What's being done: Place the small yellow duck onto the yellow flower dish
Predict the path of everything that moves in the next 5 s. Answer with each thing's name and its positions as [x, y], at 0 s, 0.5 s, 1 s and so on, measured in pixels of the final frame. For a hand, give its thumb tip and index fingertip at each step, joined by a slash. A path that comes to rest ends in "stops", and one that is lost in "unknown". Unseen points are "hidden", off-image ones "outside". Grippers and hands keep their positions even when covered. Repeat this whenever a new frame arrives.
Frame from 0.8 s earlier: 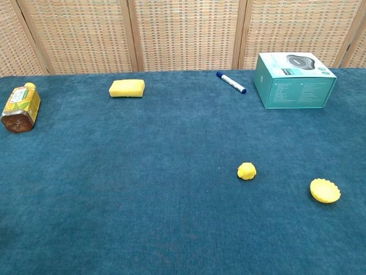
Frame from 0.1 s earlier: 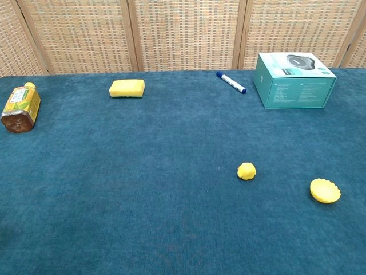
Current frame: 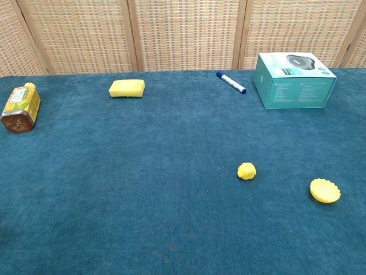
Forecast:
small yellow duck: [246, 171] [246, 171] [246, 171] [246, 171] [246, 171] [246, 171] [246, 171] [247, 179] [266, 161] [292, 151] [313, 174]
right robot hand: outside outside [343, 135]/[322, 90] [296, 152]/[279, 114] [258, 170]/[247, 141] [251, 179]/[242, 156] [254, 183]/[246, 162] [250, 188]/[246, 171] [269, 171]/[265, 153] [295, 161]/[291, 142] [318, 185]/[310, 164]

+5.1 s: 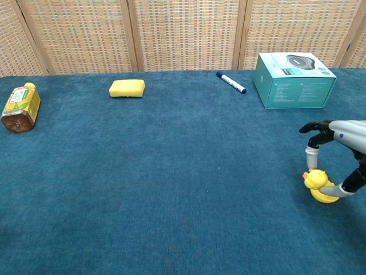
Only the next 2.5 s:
small yellow duck: [316, 179] [315, 180] [319, 185] [326, 189] stops
right robot hand: [320, 190]/[312, 169] [319, 191]/[312, 171] [327, 195]/[317, 172] [332, 197]/[317, 168] [364, 167]/[338, 108] outside

